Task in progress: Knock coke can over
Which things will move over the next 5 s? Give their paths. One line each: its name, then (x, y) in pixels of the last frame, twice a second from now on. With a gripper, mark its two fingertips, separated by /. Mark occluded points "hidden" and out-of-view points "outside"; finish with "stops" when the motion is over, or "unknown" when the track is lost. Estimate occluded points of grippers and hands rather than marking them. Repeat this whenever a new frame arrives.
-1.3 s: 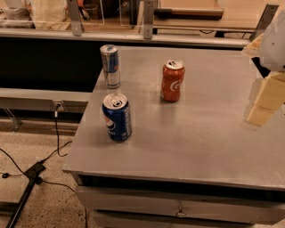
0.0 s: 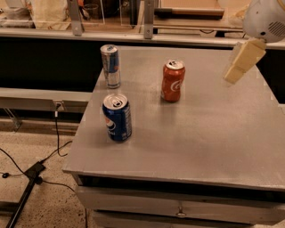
robot gripper: (227, 83)/(230, 20) (213, 85)/(214, 27) (199, 86)/(198, 33) (181, 87)/(181, 40) (171, 89)/(171, 44) (169, 91)/(169, 48) (173, 95)/(175, 54) (171, 101)/(173, 63) (165, 101)/(168, 70) (159, 96)/(162, 75) (157, 91)/(160, 77)

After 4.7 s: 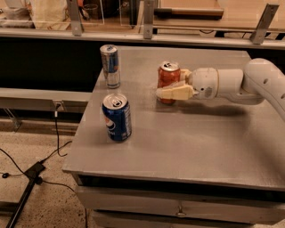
red Coca-Cola can: (168, 83) (168, 80) (170, 71) (176, 57) (177, 52) (182, 69) (187, 83) (190, 90) (189, 91) (187, 94) (185, 97)
robot gripper: (158, 93)/(161, 77) (158, 89)/(161, 75) (162, 81)/(163, 66) (168, 70)/(168, 54) (171, 67)/(169, 51) (179, 83)/(176, 68) (187, 96)/(186, 81) (189, 103)/(189, 86) (188, 106)/(189, 83) (195, 106)/(192, 71) (203, 106)/(195, 60)

